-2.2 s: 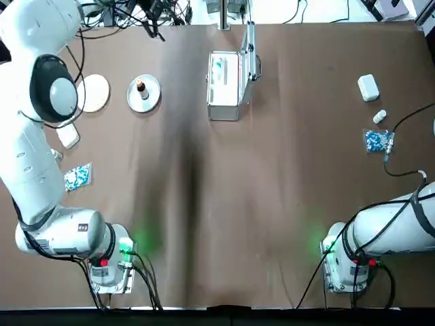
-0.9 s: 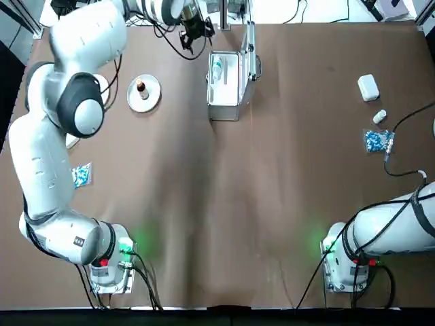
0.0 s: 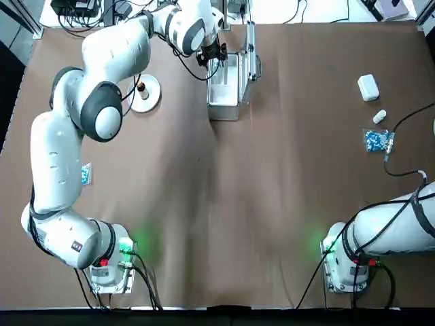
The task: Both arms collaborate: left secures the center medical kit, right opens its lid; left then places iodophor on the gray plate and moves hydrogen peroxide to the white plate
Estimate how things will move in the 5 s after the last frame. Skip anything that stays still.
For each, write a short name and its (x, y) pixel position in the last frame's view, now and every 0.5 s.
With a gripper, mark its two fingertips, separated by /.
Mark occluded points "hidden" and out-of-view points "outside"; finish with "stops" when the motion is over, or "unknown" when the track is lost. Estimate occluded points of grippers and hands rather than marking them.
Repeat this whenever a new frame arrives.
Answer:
small white bottle with teal label: (217, 70) (217, 70) (217, 70) (217, 70) (217, 70) (217, 70) (217, 70) (217, 70) (215, 64) (208, 41) (186, 21)
left gripper: (207, 70)/(224, 67) (209, 76)/(223, 73) (210, 78)/(223, 76) (211, 79)/(223, 77) (211, 79)/(222, 77) (212, 78)/(220, 76) (212, 77)/(220, 75) (212, 77)/(220, 75) (211, 68)/(220, 66) (205, 47)/(213, 44) (182, 28)/(190, 22)

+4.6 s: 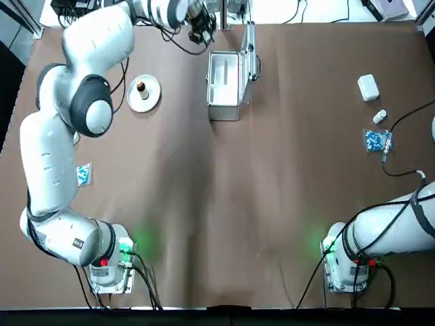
small white bottle with teal label: (207, 36) (181, 18) (153, 8) (131, 15) (114, 27) (101, 46) (94, 59) (91, 68) (89, 77) (88, 84) (88, 86)
left gripper: (204, 42)/(212, 39) (177, 24)/(184, 18) (148, 14)/(154, 7) (126, 18)/(132, 10) (109, 26)/(113, 19) (97, 44)/(99, 35) (90, 56)/(90, 47) (88, 66)/(88, 58) (86, 75)/(86, 68) (86, 82)/(86, 75) (84, 83)/(84, 73)

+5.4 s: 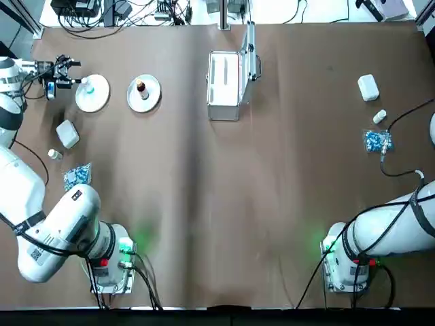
left gripper: (81, 81)/(80, 64) (97, 69)/(100, 50) (117, 61)/(125, 42) (127, 55)/(139, 38) (122, 44)/(138, 30) (119, 34)/(138, 21) (117, 28)/(138, 17) (110, 19)/(132, 14) (107, 17)/(129, 14) stops

